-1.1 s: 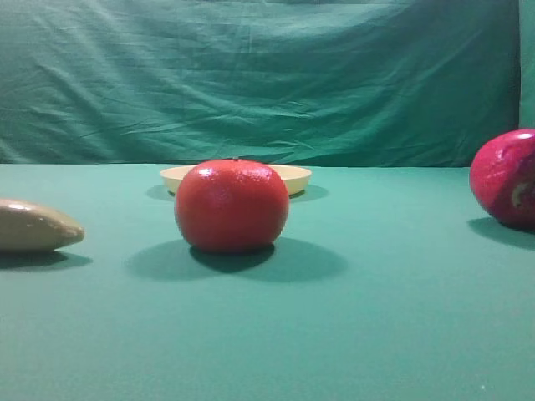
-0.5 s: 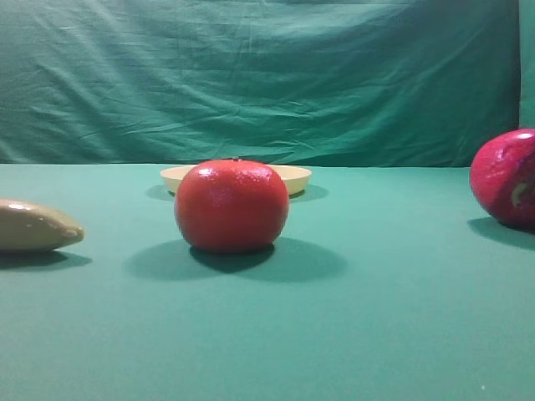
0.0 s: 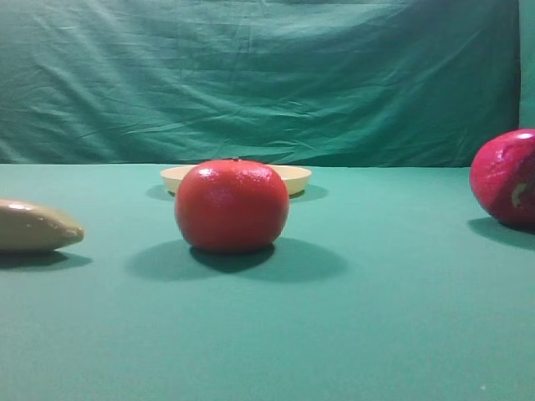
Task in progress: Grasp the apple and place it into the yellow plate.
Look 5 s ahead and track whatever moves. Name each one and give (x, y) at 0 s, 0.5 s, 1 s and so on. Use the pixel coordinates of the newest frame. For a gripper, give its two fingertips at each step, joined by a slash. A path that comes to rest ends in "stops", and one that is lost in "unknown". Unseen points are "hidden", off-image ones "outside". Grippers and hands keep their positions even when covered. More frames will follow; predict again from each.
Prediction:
red apple: (519, 178) (519, 178) (519, 178) (519, 178) (520, 178) (521, 178) (522, 178) (485, 156) (383, 45) (278, 98) (261, 141)
black robot gripper: outside outside outside outside outside outside (470, 199)/(533, 197) (449, 194)/(522, 190) (341, 70)/(408, 69) (242, 113)/(305, 112) (235, 108)/(303, 105)

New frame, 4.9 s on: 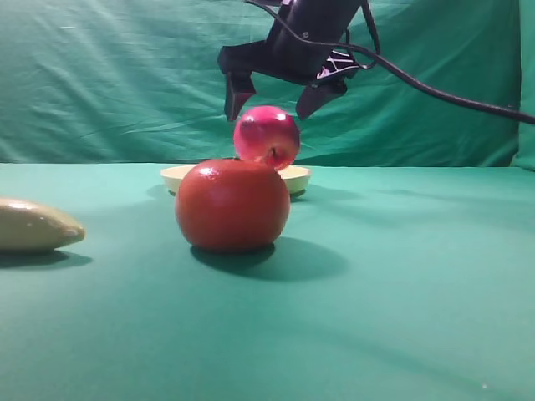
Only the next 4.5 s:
red apple: (267, 139) (239, 151) (235, 153) (242, 153) (252, 152) (277, 153) (276, 152) (269, 152) (264, 152) (263, 153)
black robot gripper: (230, 120)/(301, 118) (251, 67)/(312, 60) outside outside outside outside outside outside outside outside

